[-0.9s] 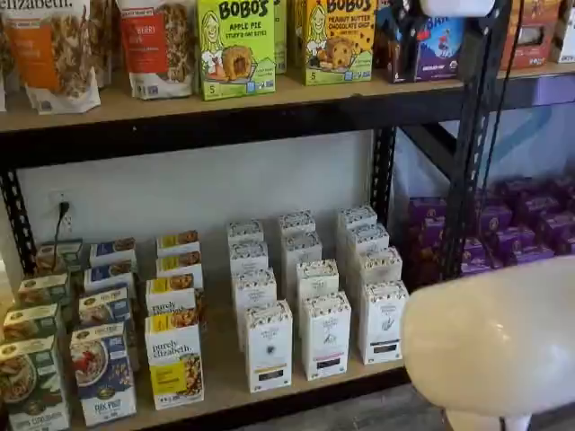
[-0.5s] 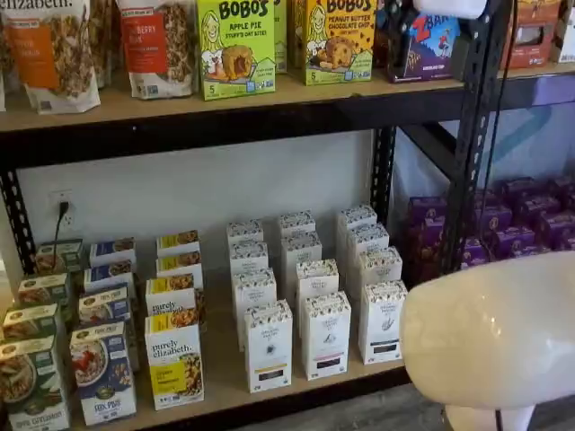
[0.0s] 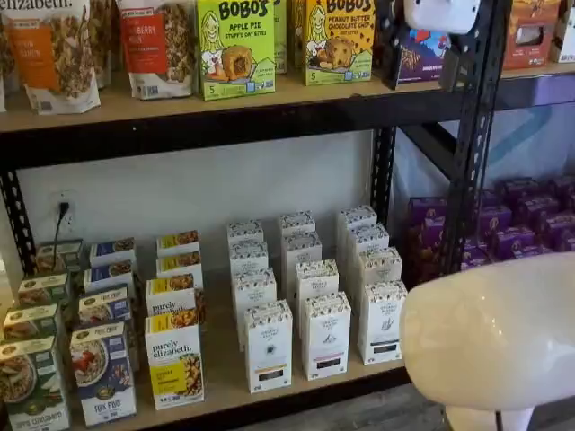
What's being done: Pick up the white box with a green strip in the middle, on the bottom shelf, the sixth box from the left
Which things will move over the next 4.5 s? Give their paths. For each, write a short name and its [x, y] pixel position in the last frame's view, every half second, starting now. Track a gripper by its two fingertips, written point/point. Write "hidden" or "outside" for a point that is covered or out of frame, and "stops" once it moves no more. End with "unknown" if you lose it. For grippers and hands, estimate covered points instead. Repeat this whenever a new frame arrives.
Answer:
white gripper with black fingers: [393, 88]/[447, 89] [377, 132]/[428, 128] [363, 182]/[414, 177] [354, 238]/[405, 231] [357, 262]/[407, 256] [359, 287]/[410, 280] [365, 310]/[415, 302] [371, 324]/[420, 315] stops

